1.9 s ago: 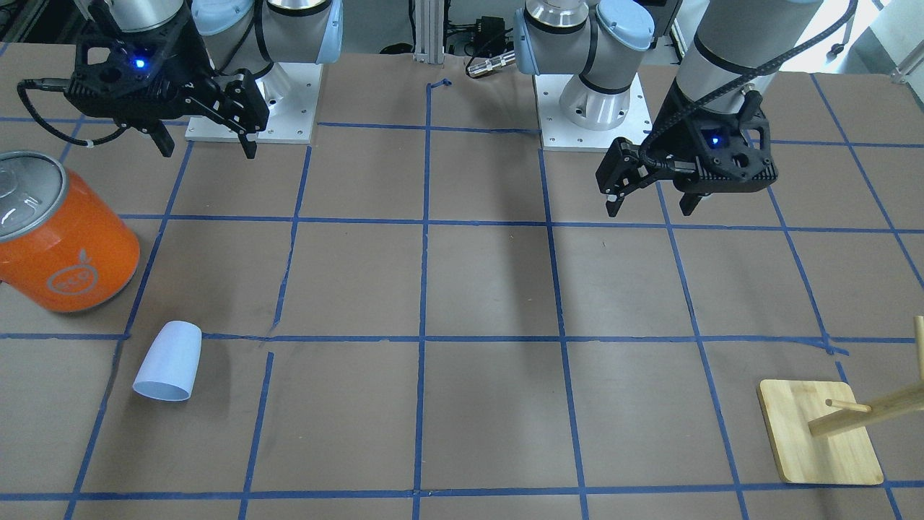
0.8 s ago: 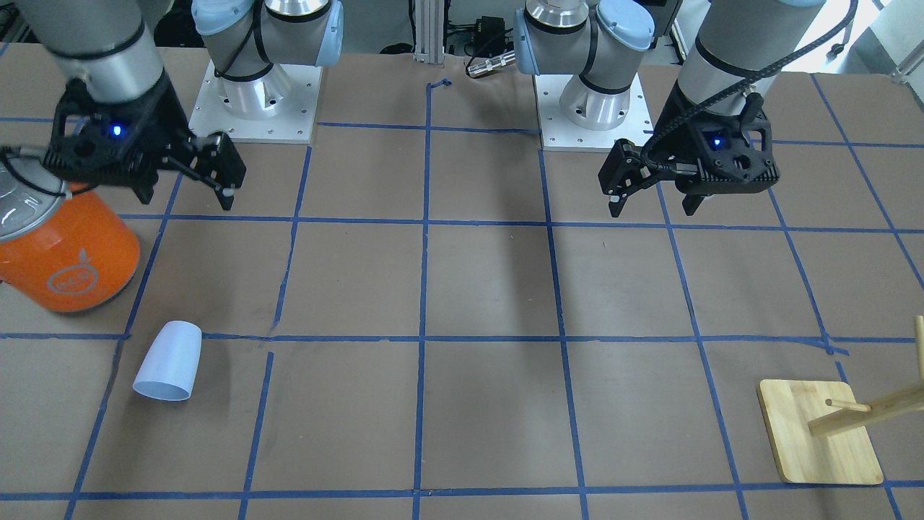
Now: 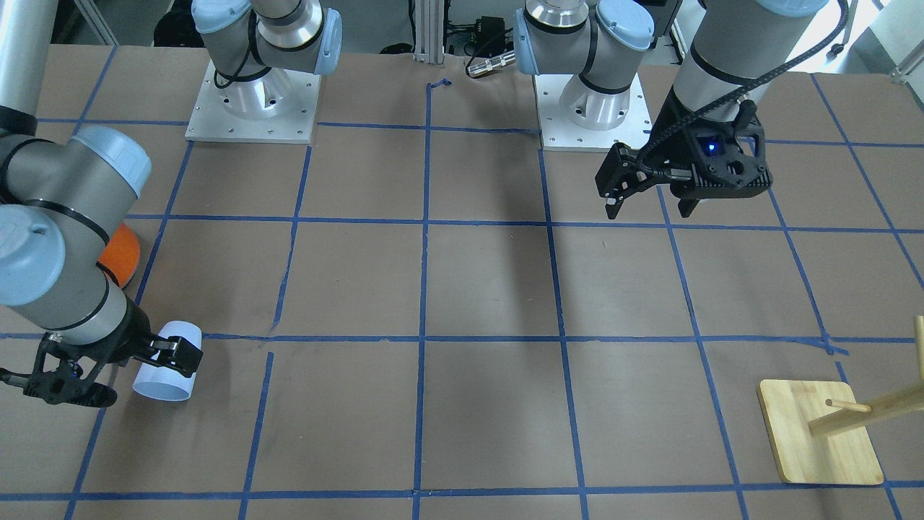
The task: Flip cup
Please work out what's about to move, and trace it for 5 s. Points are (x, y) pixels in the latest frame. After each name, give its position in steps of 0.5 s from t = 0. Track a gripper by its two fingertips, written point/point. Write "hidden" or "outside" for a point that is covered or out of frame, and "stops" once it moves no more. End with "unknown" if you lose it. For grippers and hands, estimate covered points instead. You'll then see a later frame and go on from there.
light blue cup: (169, 361) (174, 360) (179, 358) (185, 357) (186, 358) (187, 359) (188, 359) (192, 356) (193, 354) (193, 353) (219, 351)
robot's right gripper: (191, 372)/(131, 363) (200, 379)/(141, 374) (207, 383)/(148, 384) (201, 382)/(139, 388) (212, 363)/(151, 385) (220, 340)/(162, 368) (226, 340)/(170, 369) (227, 349)/(172, 378) (229, 349)/(175, 379) (228, 354)/(176, 382) (215, 357)/(166, 382)

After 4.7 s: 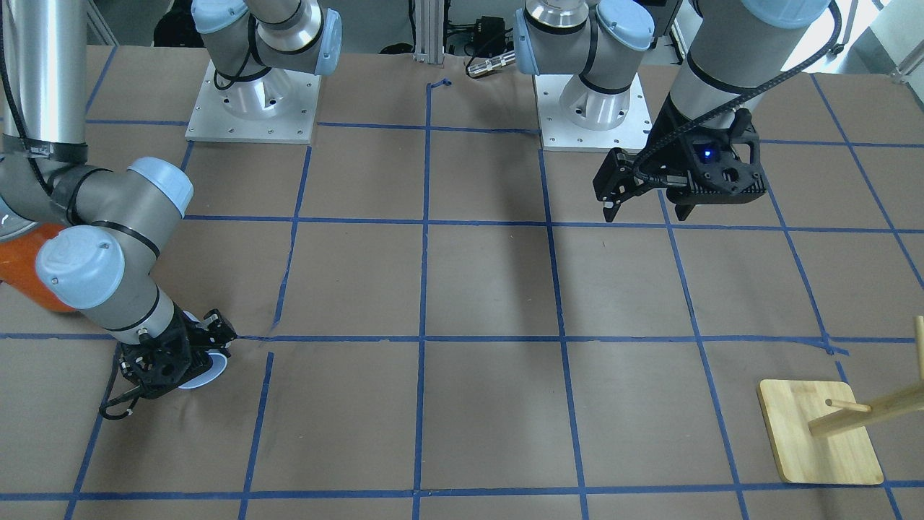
light blue cup: (193, 352) (234, 350) (274, 348) (348, 338) (414, 329) (426, 331) (438, 333) (444, 334) (448, 334) stops
robot's right gripper: (227, 354)/(176, 382) (208, 356)/(155, 380) (270, 358)/(215, 377) (383, 339)/(336, 361) (456, 318)/(423, 351) (481, 313)/(471, 352) (467, 316)/(464, 356) (472, 316)/(469, 355) (473, 318)/(470, 358) (475, 313)/(471, 359) (463, 295)/(453, 344)

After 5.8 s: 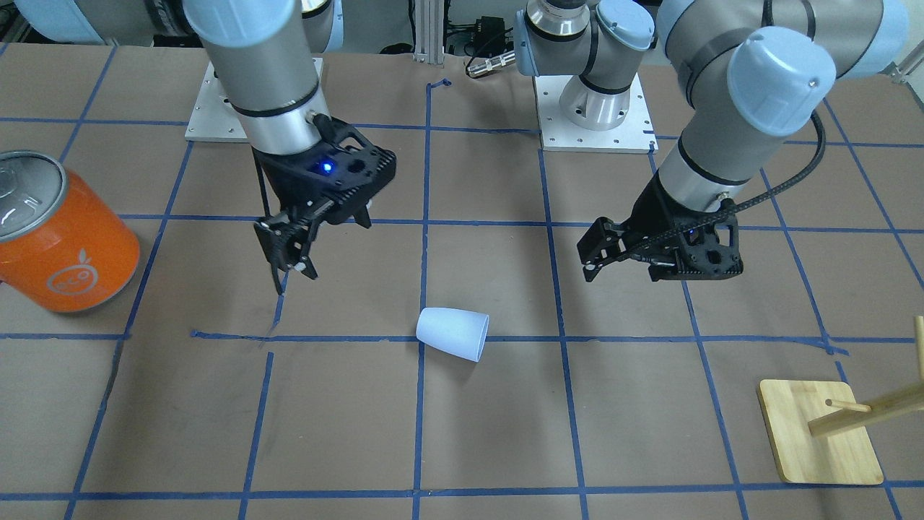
light blue cup: (452, 334) (452, 334) (452, 334) (453, 332) (453, 331) (483, 346) (518, 364) (586, 393) (656, 422) (660, 418) (665, 414)
robot's left gripper: (634, 287)/(576, 286) (551, 333)/(502, 325) (503, 341)/(458, 334) (485, 335)/(442, 329) (466, 333)/(442, 330) (472, 345)/(454, 346) (500, 363)/(496, 364) (562, 386)/(558, 387) (630, 417)/(626, 417) (651, 412)/(648, 412) (650, 413)/(644, 413)
robot's right gripper: (349, 216)/(294, 260) (276, 195)/(200, 227) (268, 180)/(187, 196) (265, 172)/(185, 180) (267, 176)/(190, 181) (269, 177)/(192, 182) stops

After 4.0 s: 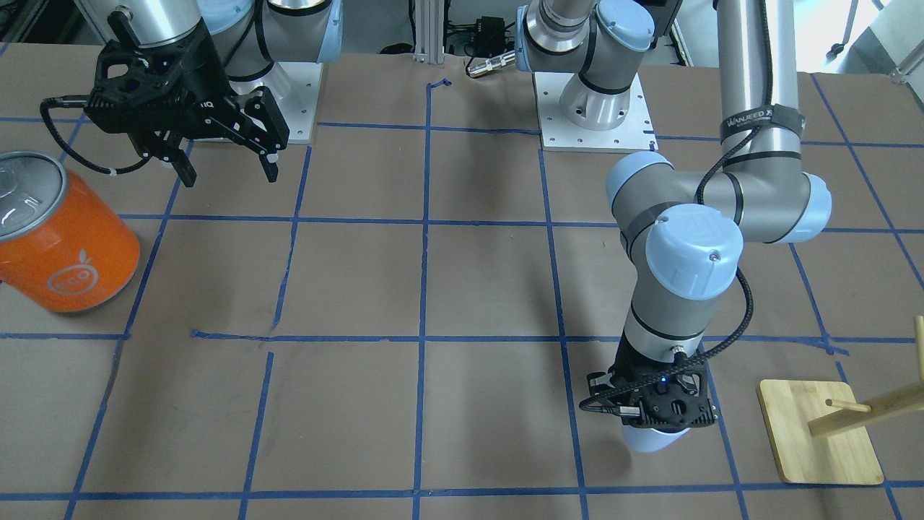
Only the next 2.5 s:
robot's left gripper: (630, 417)/(626, 417) (651, 412)/(648, 412) (650, 413)/(645, 413) (677, 391)/(624, 395) (695, 308)/(628, 310) (689, 247)/(621, 248)

